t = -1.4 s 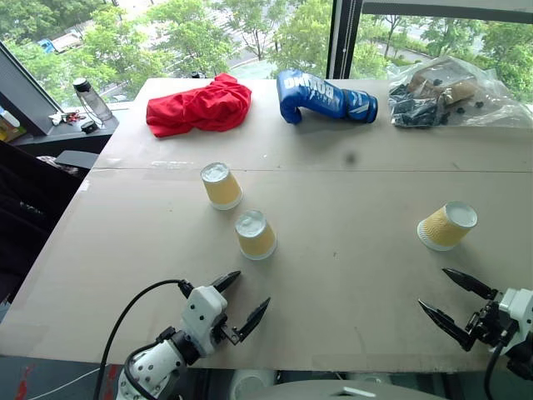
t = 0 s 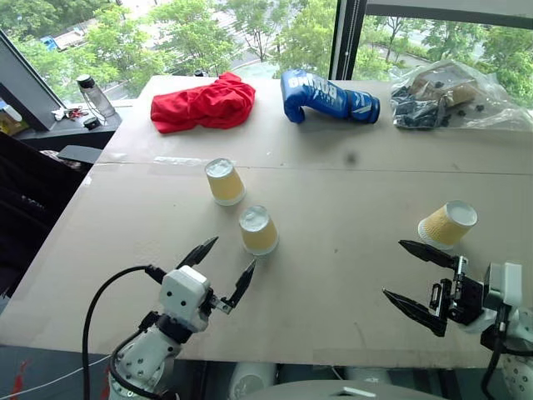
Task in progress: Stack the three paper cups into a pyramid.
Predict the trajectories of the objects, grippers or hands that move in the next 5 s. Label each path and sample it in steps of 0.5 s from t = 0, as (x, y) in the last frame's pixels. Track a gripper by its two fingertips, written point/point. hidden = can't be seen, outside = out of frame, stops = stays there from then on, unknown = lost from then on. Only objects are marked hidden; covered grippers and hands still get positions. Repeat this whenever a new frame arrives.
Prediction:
yellow paper cup: (259, 231) (258, 228) (257, 226) (264, 215) (291, 195) (321, 194) (344, 193) stops
yellow paper cup: (224, 182) (224, 182) (224, 182) (224, 182) (223, 181) (221, 181) (220, 181) (218, 182) hidden hidden (213, 181)
yellow paper cup: (446, 225) (446, 225) (446, 225) (446, 225) (445, 224) (444, 223) (442, 223) (442, 223) (438, 221) (434, 222) (405, 203)
left gripper: (218, 237)/(256, 258) (221, 217)/(258, 236) (242, 203)/(275, 224) (253, 191)/(281, 205) (285, 163)/(311, 180) (320, 148)/(346, 172) (349, 133)/(373, 168) (337, 172)/(348, 214) (326, 165)/(341, 208) (322, 161)/(338, 203) (295, 168)/(313, 207)
right gripper: (382, 289)/(398, 242) (381, 289)/(396, 239) (381, 282)/(399, 232) (381, 279)/(401, 231) (386, 263)/(412, 224) (390, 251)/(423, 219) (406, 229)/(449, 208) (428, 216)/(475, 204) (428, 211)/(471, 204) (427, 208)/(459, 205) (397, 192)/(427, 186)

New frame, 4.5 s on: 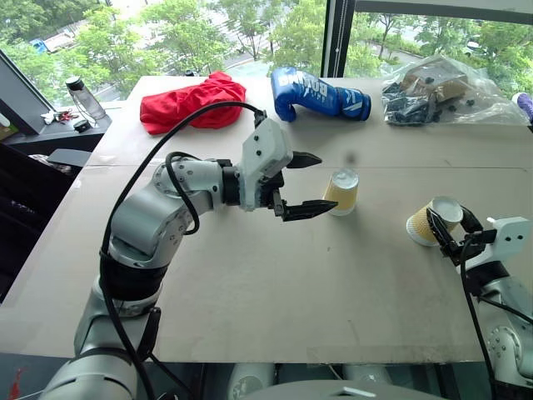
yellow paper cup: hidden (213, 181) (213, 181) hidden (217, 179) (218, 179) (218, 179) (219, 177) (289, 170) (359, 163) (379, 162)
yellow paper cup: (434, 222) (405, 203) (381, 198) stops
left gripper: (322, 161)/(338, 203) (295, 168)/(313, 207) (283, 171)/(304, 208) (264, 157)/(294, 188) (208, 164)/(246, 179) (187, 170)/(224, 178) (195, 163)/(226, 172) (202, 156)/(228, 165) (285, 144)/(304, 160) (368, 132)/(380, 155) (392, 131)/(402, 156)
right gripper: (427, 208)/(459, 205) (397, 192)/(427, 186) (373, 187)/(400, 180) (369, 185)/(399, 173) (369, 219)/(393, 187) (370, 242)/(390, 199) (368, 244)/(389, 200) (367, 246)/(389, 200) (385, 241)/(413, 203) (404, 237)/(437, 205) (409, 237)/(446, 208)

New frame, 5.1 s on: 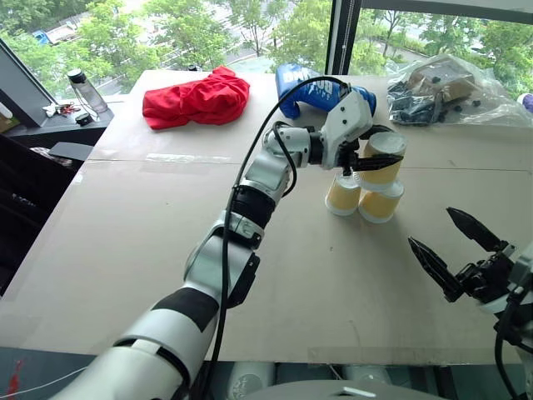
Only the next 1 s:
left gripper: (394, 132)/(404, 157) (391, 130)/(402, 168) (330, 127)/(341, 168)

